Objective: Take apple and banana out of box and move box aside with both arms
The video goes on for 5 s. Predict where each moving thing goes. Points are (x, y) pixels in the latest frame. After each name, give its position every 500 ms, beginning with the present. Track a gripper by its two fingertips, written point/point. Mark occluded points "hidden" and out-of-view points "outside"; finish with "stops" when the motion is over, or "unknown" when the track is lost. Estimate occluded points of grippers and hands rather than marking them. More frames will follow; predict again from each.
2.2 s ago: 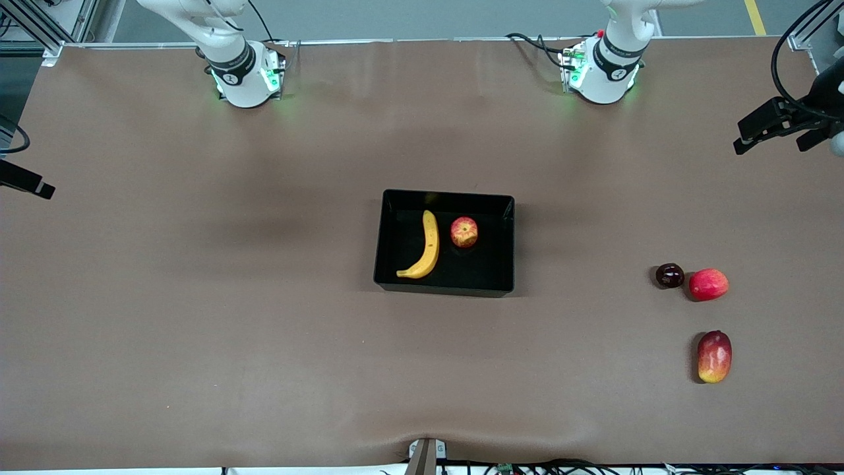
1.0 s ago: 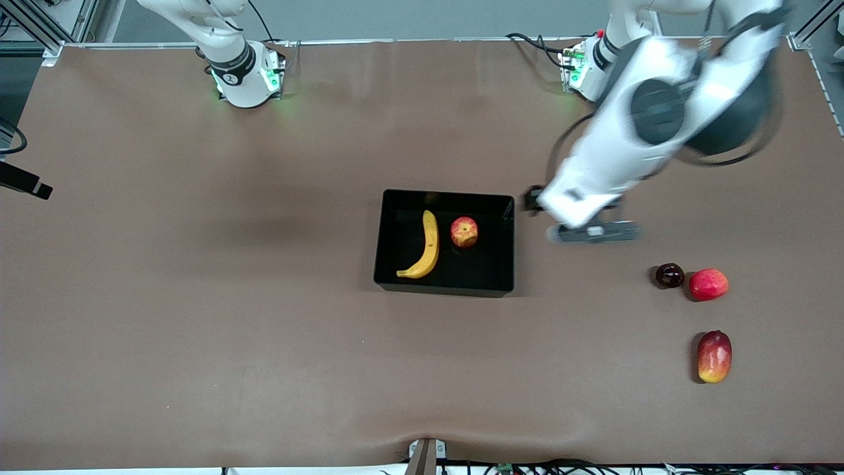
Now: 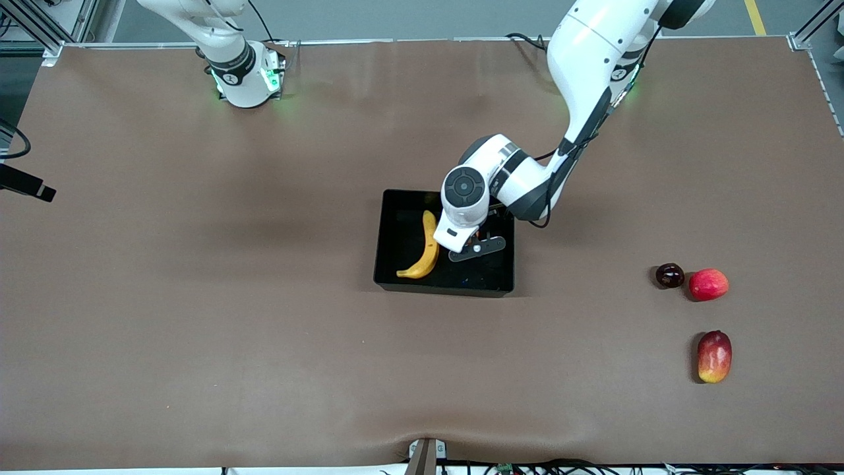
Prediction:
robot's left gripper: (451, 234)/(484, 224) (451, 238)/(476, 232) (463, 249)/(493, 246) (567, 275)/(597, 270) (592, 289)/(619, 282) (600, 288)/(629, 281) (570, 278)/(611, 272) (454, 237)/(494, 237) (407, 242)/(443, 242) (404, 243)/(436, 243) (417, 247)/(429, 247)
robot's right gripper: (3, 184)/(51, 196) (4, 184)/(51, 196) (6, 186)/(54, 199) (10, 189)/(56, 202) (10, 189)/(56, 202) (23, 190)/(67, 201) (27, 190)/(70, 201) (34, 190)/(76, 201) (40, 188)/(82, 199) (47, 189)/(88, 199) (50, 186)/(92, 195)

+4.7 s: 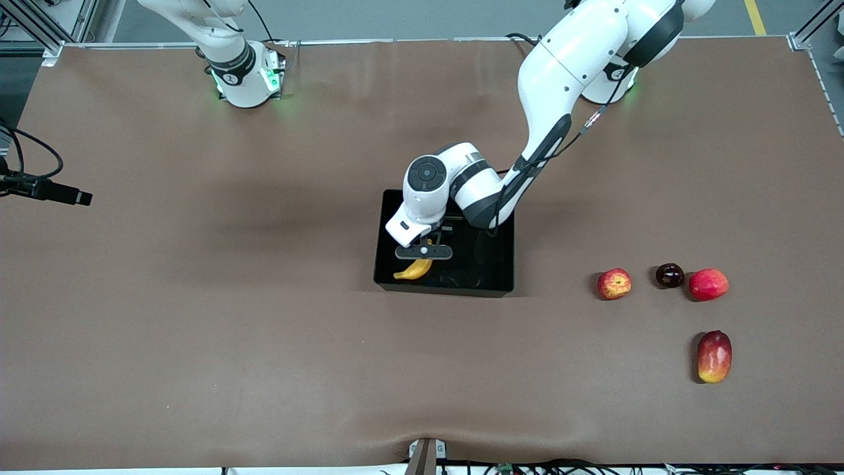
yellow banana: (422, 248) (415, 249) (477, 269) (538, 288) (622, 317) (641, 342) (642, 349) stops
black rectangular box: (444, 243) (444, 243) (444, 243) (444, 243) (444, 243) (444, 243) (444, 243) (417, 244) (379, 246) (303, 245) (213, 244)
robot's left gripper: (409, 244)/(433, 244) (417, 249)/(430, 250) (432, 243)/(446, 242) (544, 281)/(561, 280) (632, 312)/(649, 314) (645, 341)/(661, 343) (647, 348)/(661, 350) (645, 352)/(686, 356) (671, 337)/(722, 339) (682, 285)/(738, 285) (685, 231)/(745, 231)
robot's right gripper: (47, 189)/(89, 199) (57, 184)/(100, 192) (80, 186)/(121, 191) (168, 197)/(209, 193) (269, 231)/(310, 228) (339, 240)/(376, 240) (370, 244)/(391, 245) (378, 248)/(380, 248) (330, 245)/(332, 245) (202, 255)/(204, 255) (109, 249)/(111, 249)

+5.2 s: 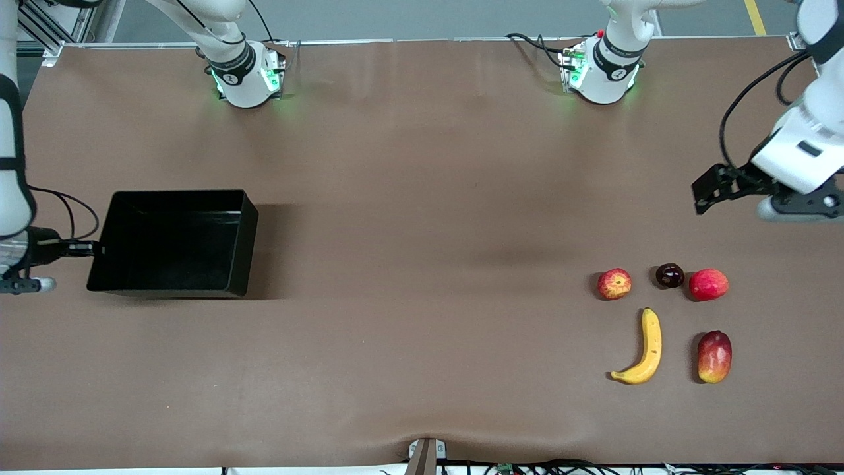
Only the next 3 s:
robot's left gripper: (699, 212)/(758, 212) (707, 197)/(766, 196) (706, 197)/(764, 196) (709, 197)/(767, 196) (707, 197)/(764, 196) (705, 197)/(762, 196) (698, 197)/(755, 196)
robot's right gripper: (108, 251)/(110, 251) (124, 257)/(127, 257) (82, 273)/(106, 267) outside/(36, 277) (7, 267)/(57, 260) (39, 216)/(92, 207) outside/(47, 152)

